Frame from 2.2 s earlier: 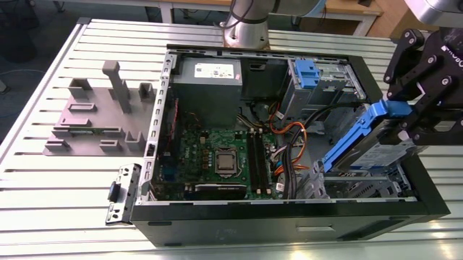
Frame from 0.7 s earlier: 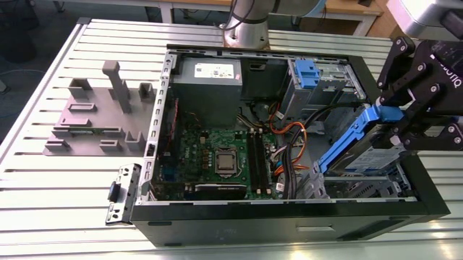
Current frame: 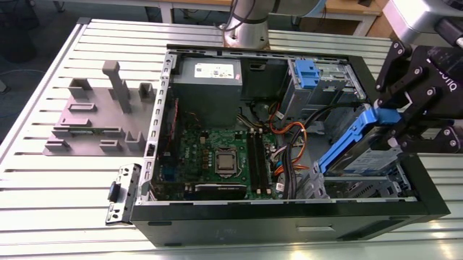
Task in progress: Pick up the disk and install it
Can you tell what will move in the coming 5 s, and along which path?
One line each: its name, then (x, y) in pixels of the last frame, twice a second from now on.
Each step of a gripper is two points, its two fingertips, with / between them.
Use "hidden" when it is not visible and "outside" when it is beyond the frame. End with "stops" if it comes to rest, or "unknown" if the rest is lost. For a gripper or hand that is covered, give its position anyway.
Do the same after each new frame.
hard disk in blue caddy: (376, 147) (375, 147) (375, 148) (374, 149) (373, 149) (372, 150) (372, 151) (371, 152) stops
gripper: (370, 126)/(377, 145) (369, 128)/(376, 146) (368, 129)/(375, 147) (368, 129)/(374, 148) (367, 130)/(373, 148) (366, 131)/(373, 149) (366, 132)/(372, 150) stops

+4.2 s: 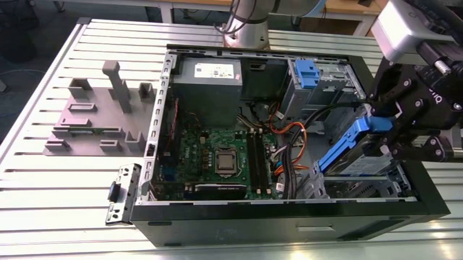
hard disk in blue caddy: (370, 152) (369, 153) (368, 154) (368, 154) (367, 155) (366, 156) (366, 157) (365, 157) stops

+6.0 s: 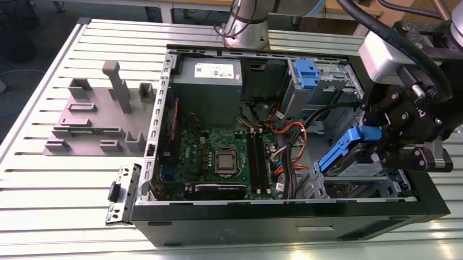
hard disk in blue caddy: (362, 160) (361, 161) (360, 162) (360, 162) (359, 163) (359, 163) (348, 173) (338, 183) stops
gripper: (357, 141)/(363, 158) (357, 141)/(362, 159) (356, 142)/(362, 159) (356, 143)/(361, 160) (355, 143)/(361, 160) (355, 143)/(361, 160) (355, 141)/(362, 163) (355, 141)/(362, 163) (355, 142)/(361, 162) (356, 148)/(359, 156) (358, 152)/(358, 152)

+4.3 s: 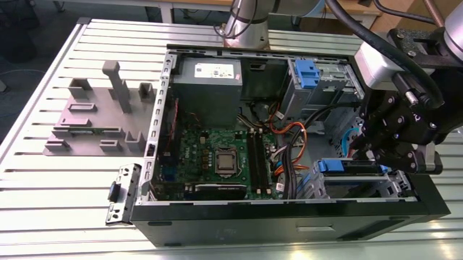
gripper: (356, 146)/(359, 158) (357, 151)/(358, 152) (358, 152)/(358, 152) (358, 152)/(358, 152) (358, 152)/(358, 152) (359, 152)/(359, 153) (360, 153)/(360, 153) (361, 153)/(361, 153) stops

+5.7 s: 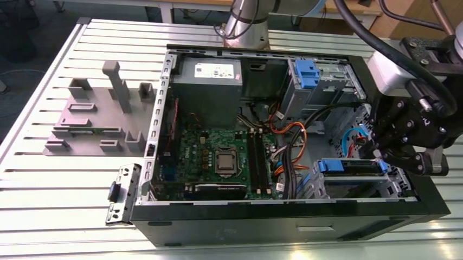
gripper: (365, 154)/(365, 154) (367, 154)/(367, 154) (368, 155)/(368, 155) (370, 155)/(370, 155) (372, 155)/(372, 155) (374, 155)/(374, 155) (376, 155)/(376, 155) (379, 155)/(379, 155) stops

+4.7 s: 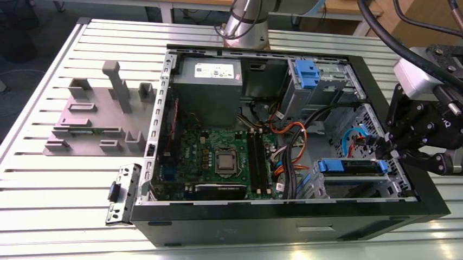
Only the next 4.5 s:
gripper: (382, 155)/(382, 155) (382, 155)/(382, 155) (380, 151)/(383, 159) (379, 145)/(386, 164) (378, 141)/(389, 168) stops

